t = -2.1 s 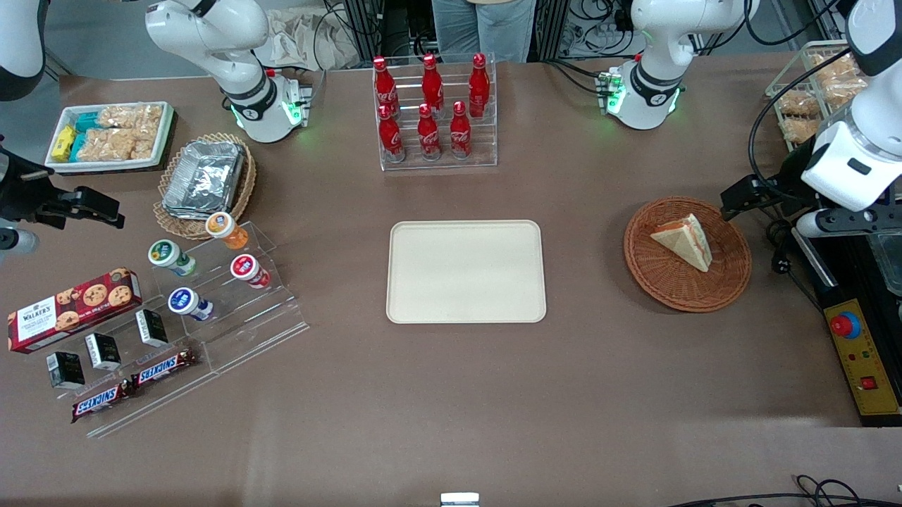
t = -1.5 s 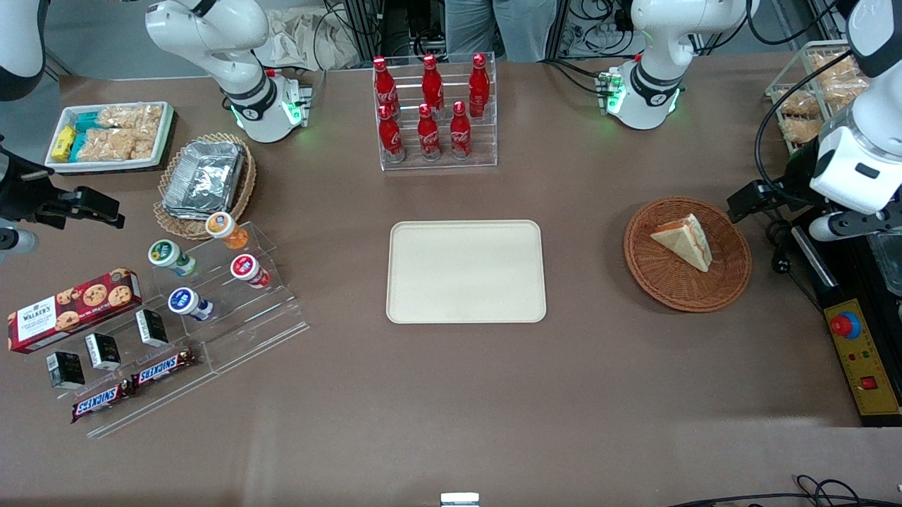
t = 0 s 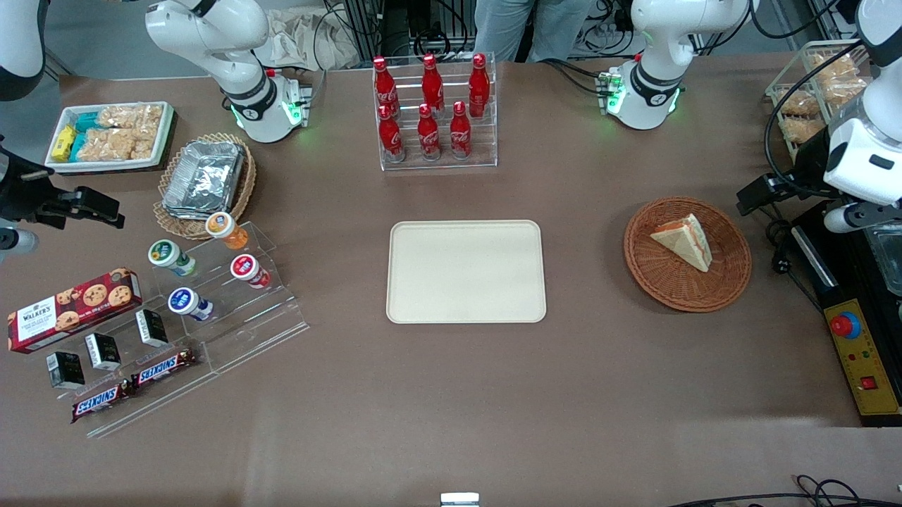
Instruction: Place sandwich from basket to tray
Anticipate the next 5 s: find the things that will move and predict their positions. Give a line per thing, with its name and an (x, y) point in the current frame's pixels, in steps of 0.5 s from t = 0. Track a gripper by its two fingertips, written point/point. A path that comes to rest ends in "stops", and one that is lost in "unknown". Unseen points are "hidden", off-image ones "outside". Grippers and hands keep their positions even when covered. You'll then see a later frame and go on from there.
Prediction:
gripper: (742, 212)/(794, 197) (741, 212)/(792, 198) (742, 214)/(791, 197) (732, 217)/(773, 193) (723, 221)/(756, 195) (721, 224)/(749, 197) (696, 232)/(720, 207) (674, 242)/(697, 217) (674, 241)/(696, 216) (676, 238)/(698, 212) (682, 237)/(703, 211)

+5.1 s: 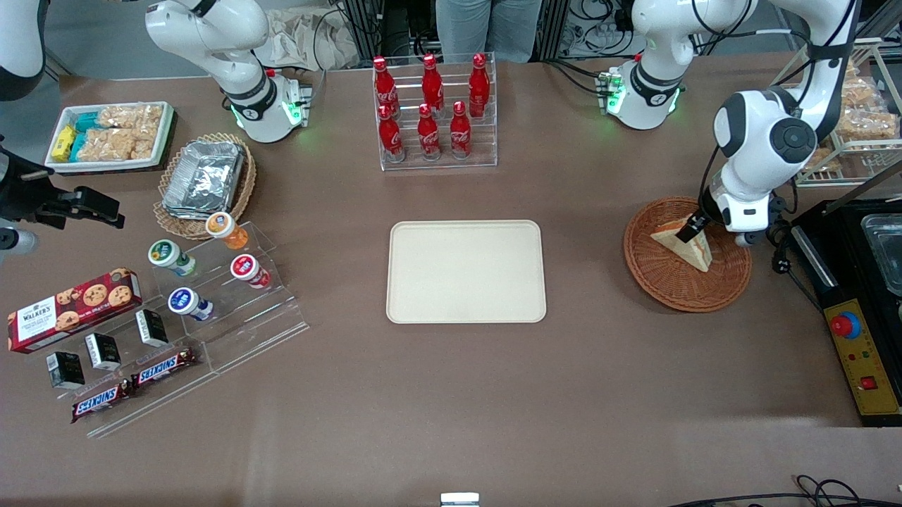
triangular sandwich: (685, 241) (685, 241) (685, 241) (690, 241) (700, 239) (674, 235) (622, 234) (574, 243) (539, 260) (531, 265) (527, 265)
gripper: (681, 237)/(703, 211) (675, 239)/(696, 214) (672, 241)/(689, 220) (678, 238)/(685, 229) (693, 231)/(699, 225) (671, 223)/(679, 218) (605, 214)/(615, 211) (557, 223)/(566, 222) (534, 238)/(543, 237) (526, 246)/(534, 246) (523, 247)/(531, 247)

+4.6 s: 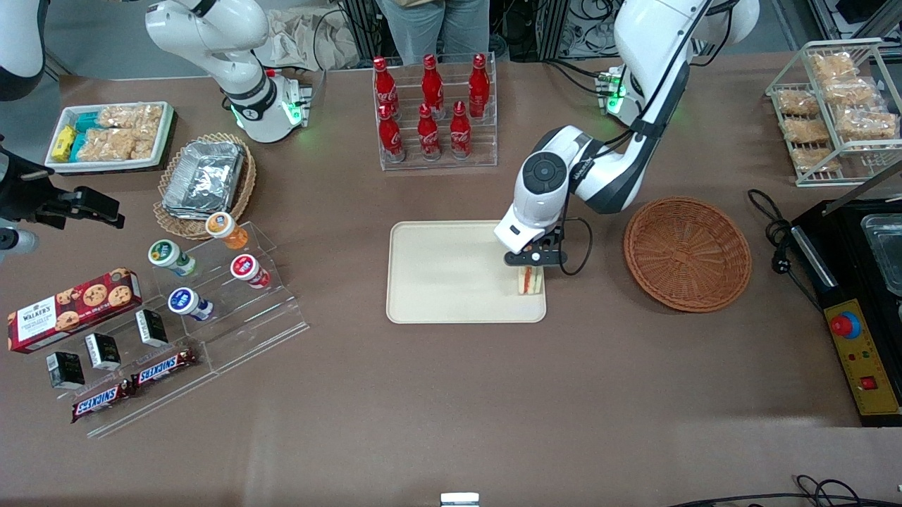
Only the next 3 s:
gripper: (525, 247)/(534, 247) (521, 247)/(531, 247) (508, 245)/(542, 245) (507, 250)/(544, 249) (523, 267)/(565, 262) (561, 284)/(607, 277) (631, 267)/(680, 263)

